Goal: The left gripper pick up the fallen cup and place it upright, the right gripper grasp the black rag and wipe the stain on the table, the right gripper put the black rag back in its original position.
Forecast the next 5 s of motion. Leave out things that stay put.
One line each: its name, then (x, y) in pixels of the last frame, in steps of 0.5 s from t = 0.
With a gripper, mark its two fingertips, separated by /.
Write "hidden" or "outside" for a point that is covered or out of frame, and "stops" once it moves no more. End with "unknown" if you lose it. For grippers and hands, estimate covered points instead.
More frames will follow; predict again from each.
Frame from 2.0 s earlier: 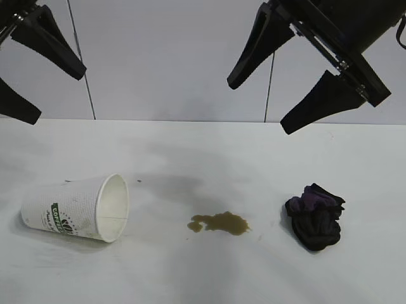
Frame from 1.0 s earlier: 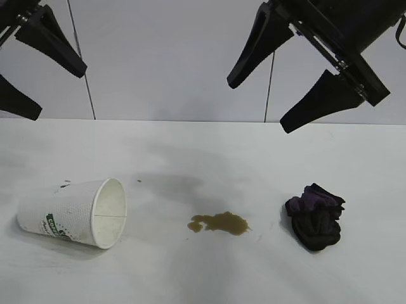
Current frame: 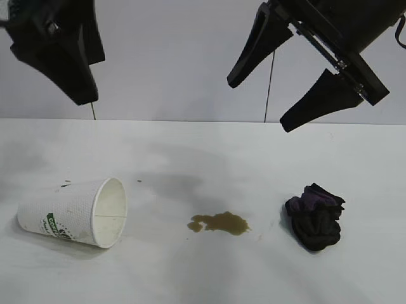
white paper coffee cup: (75, 212) (76, 210) (77, 209) (76, 209) (75, 209) (74, 209) (74, 209) (87, 172) (91, 100) (87, 84) (88, 119)
robot's left gripper: (92, 76)/(81, 102) (114, 149)/(92, 177) (114, 182)/(88, 212) (110, 191)/(82, 222) (114, 191)/(86, 225) (111, 207)/(87, 242) (109, 210)/(92, 239) (140, 158)/(130, 187) (137, 53)/(140, 62) (104, 61)/(106, 76) (108, 119)/(111, 140)

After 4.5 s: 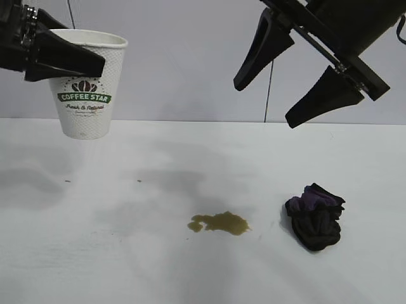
white paper coffee cup: (87, 82) (88, 118) (89, 153) (82, 168) (78, 169) (73, 170) stops
robot's left gripper: (104, 61)/(105, 76) (107, 115)/(111, 136) (110, 147)/(112, 170) (107, 148)/(111, 174) (102, 157)/(108, 180) (76, 174)/(80, 193) (13, 179)/(24, 194) outside stops
robot's right gripper: (248, 96)/(281, 118) (248, 95)/(280, 117) (248, 94)/(280, 116) (248, 93)/(280, 115) (248, 91)/(280, 113) stops

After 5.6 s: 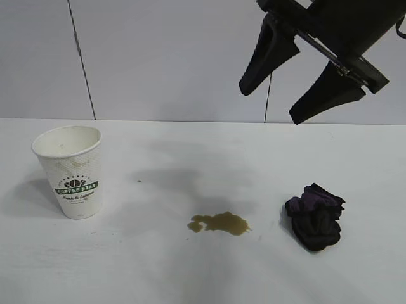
black and purple rag: (315, 217) (315, 217) (315, 217) (312, 220) (285, 200) (193, 180) (177, 211) (194, 214) (252, 206) (258, 233) (198, 258)
robot's right gripper: (254, 99)/(286, 116) (294, 158)/(327, 162) (305, 196)/(334, 191) (305, 220)/(323, 217) (293, 190)/(299, 189) (189, 173)/(195, 172) (175, 204)/(181, 203) (195, 213)/(201, 212) (258, 207)/(264, 205) (261, 235)/(267, 233) (199, 254)/(205, 251)

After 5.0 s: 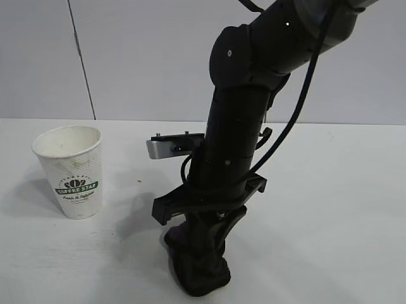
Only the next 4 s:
black and purple rag: (198, 258) (286, 219) (229, 210) (239, 201) (243, 208) stops
robot's right gripper: (199, 254)/(205, 251) (291, 220)/(296, 217) (237, 208)/(243, 208) (240, 193)/(246, 193) (231, 191)/(260, 188) (332, 125)/(362, 123) outside stops

